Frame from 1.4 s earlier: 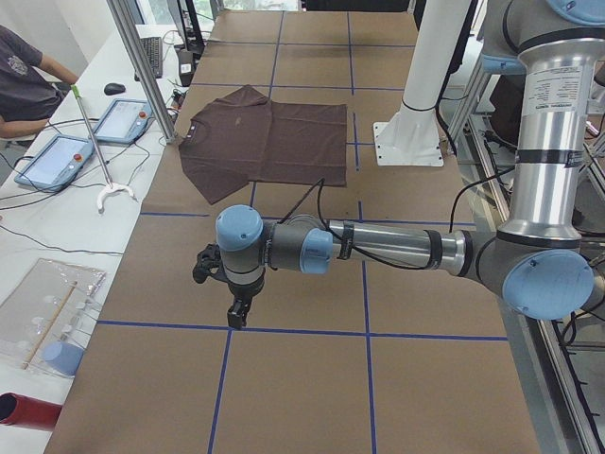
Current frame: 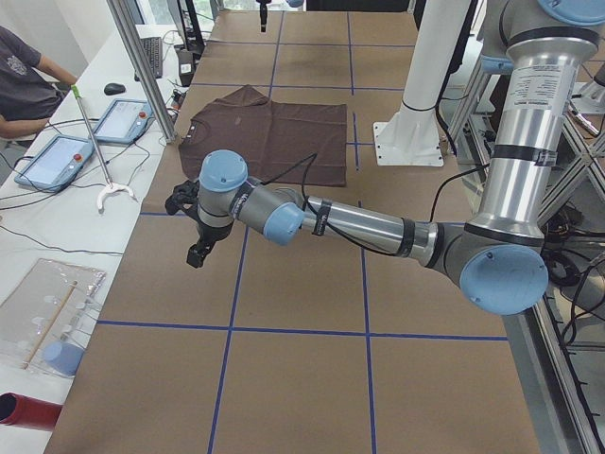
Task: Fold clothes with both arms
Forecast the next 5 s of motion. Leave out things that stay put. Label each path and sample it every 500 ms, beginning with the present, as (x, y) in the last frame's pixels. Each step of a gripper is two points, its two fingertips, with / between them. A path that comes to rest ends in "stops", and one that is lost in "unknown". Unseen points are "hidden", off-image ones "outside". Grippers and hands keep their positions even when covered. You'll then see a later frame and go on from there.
robot's left gripper: (199, 264)/(220, 238) (193, 261)/(214, 236) (188, 259)/(209, 234) (186, 257)/(208, 233) (186, 257)/(208, 233) (185, 255)/(207, 231) (184, 254)/(206, 230) (184, 252)/(206, 229) (183, 250)/(205, 226) stops
robot's right gripper: (264, 33)/(263, 26) (248, 67)/(249, 60) (246, 84)/(247, 76) (248, 89)/(249, 80) (248, 89)/(249, 84) (248, 87)/(248, 87) (248, 89)/(249, 84) (248, 90)/(250, 80) (249, 91)/(251, 81) (250, 89)/(250, 87) (245, 88)/(245, 88)

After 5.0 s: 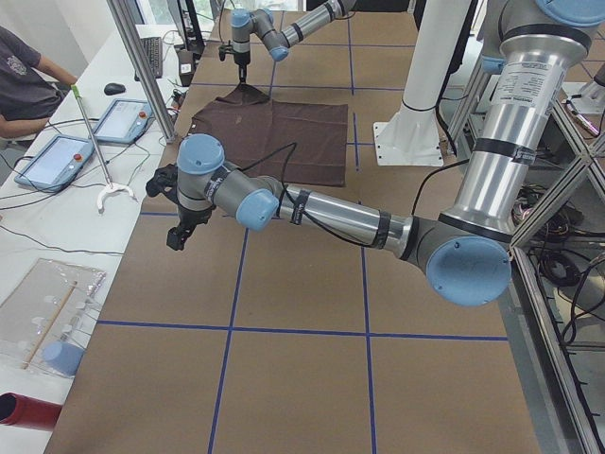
robot's left gripper: (180, 247)/(203, 224) (180, 247)/(202, 223) (180, 247)/(202, 223) (177, 243)/(199, 220) (195, 207)/(207, 184) (212, 194)/(218, 175) (214, 202)/(218, 183) (210, 201)/(214, 183) stops
robot's right gripper: (244, 88)/(244, 88) (233, 93)/(233, 92) (235, 108)/(235, 107) (236, 111)/(235, 105) (244, 96)/(246, 86) (255, 77)/(258, 67) stops

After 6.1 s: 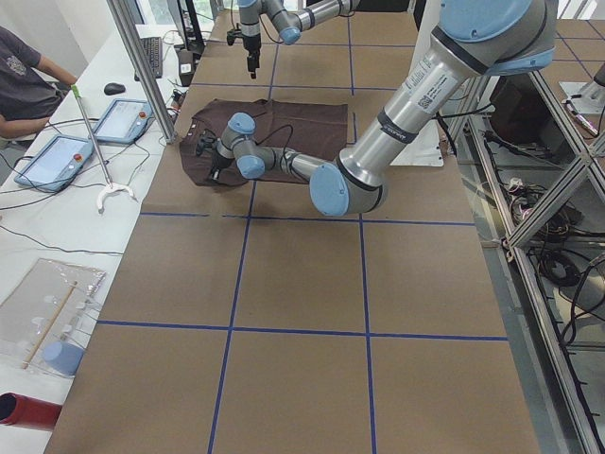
robot's left gripper: (209, 180)/(209, 180) (218, 147)/(218, 146) (230, 145)/(230, 144) (232, 141)/(232, 141) (236, 140)/(237, 129) (252, 146)/(256, 129) (263, 148)/(269, 130) (262, 145)/(268, 127) (259, 145)/(265, 127) stops
robot's right gripper: (254, 79)/(258, 69) (254, 78)/(257, 69) (254, 78)/(257, 69) (254, 78)/(257, 68) (255, 79)/(259, 69) (278, 83)/(282, 74) (314, 96)/(318, 87) (334, 109)/(338, 99) (340, 110)/(344, 101) (342, 111)/(345, 103) (344, 109)/(344, 108)

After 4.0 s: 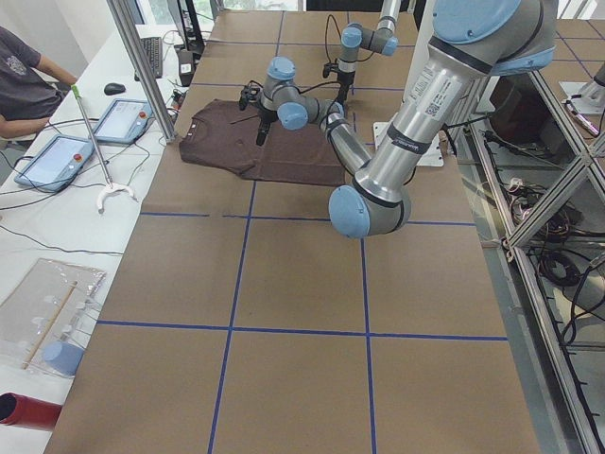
robot's left gripper: (259, 145)/(264, 127) (257, 145)/(263, 127) (257, 146)/(263, 128) (272, 166)/(274, 147) (322, 184)/(317, 166) (342, 190)/(335, 174) (342, 190)/(337, 178) (341, 187)/(339, 182) (341, 178)/(341, 177) (353, 160)/(353, 159) (374, 154)/(374, 154)
robot's right gripper: (340, 111)/(344, 101) (342, 111)/(345, 104) (344, 108)/(344, 107) (346, 103)/(346, 103) (344, 102)/(344, 101) (343, 101)/(343, 101) (342, 101)/(342, 101) (341, 101)/(342, 100) (341, 100)/(341, 100) (347, 94)/(348, 94) (361, 85)/(361, 85)

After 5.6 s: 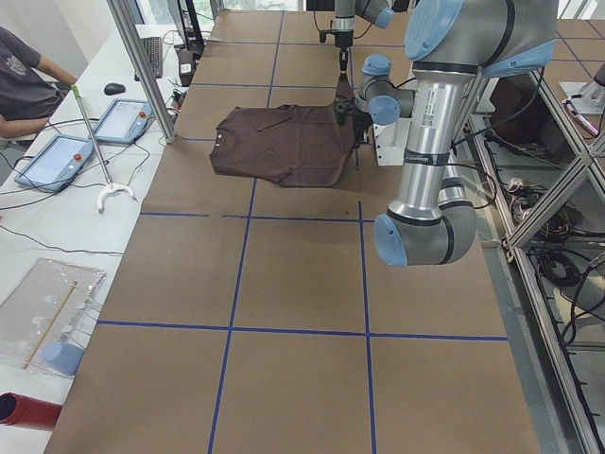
dark brown T-shirt: (287, 144) (276, 143) (266, 143) (259, 145) stops
robot's left gripper: (354, 148)/(354, 148) (300, 151)/(300, 151) (269, 158)/(269, 157) (240, 165)/(240, 165) (224, 169)/(224, 168) (219, 168)/(219, 168) (218, 163)/(218, 163) (218, 166)/(218, 159) (220, 164)/(219, 146) (221, 157)/(220, 139) (221, 157)/(221, 139)
robot's right gripper: (343, 80)/(343, 80) (308, 77)/(308, 77) (274, 83)/(274, 83) (254, 86)/(254, 86) (242, 90)/(242, 90) (239, 89)/(239, 88) (238, 89)/(238, 89) (237, 92)/(241, 86) (260, 99)/(265, 91) (285, 103)/(290, 95) (288, 108)/(292, 100)

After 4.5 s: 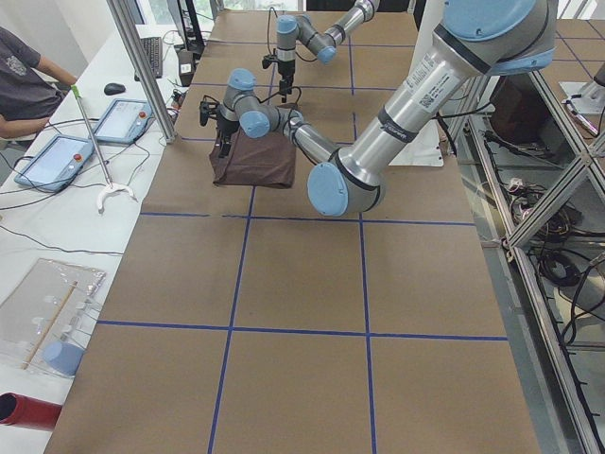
dark brown T-shirt: (255, 146) (255, 146) (256, 145) (268, 139) (284, 132) (307, 126) (330, 119) stops
robot's left gripper: (221, 158)/(220, 139) (221, 157)/(221, 139) (221, 158)/(221, 140) (221, 158)/(221, 140) (222, 158)/(222, 140) (228, 155)/(228, 136) (265, 151)/(262, 133) (323, 155)/(315, 140) (330, 159)/(323, 147) (326, 162)/(319, 151) (320, 158)/(320, 157)
robot's right gripper: (284, 103)/(289, 95) (288, 108)/(292, 100) (289, 109)/(292, 104) (294, 105)/(294, 105) (340, 96)/(340, 96) (386, 95)/(386, 94) (382, 96)/(382, 90) (352, 88)/(354, 83) (344, 86)/(347, 81) stops

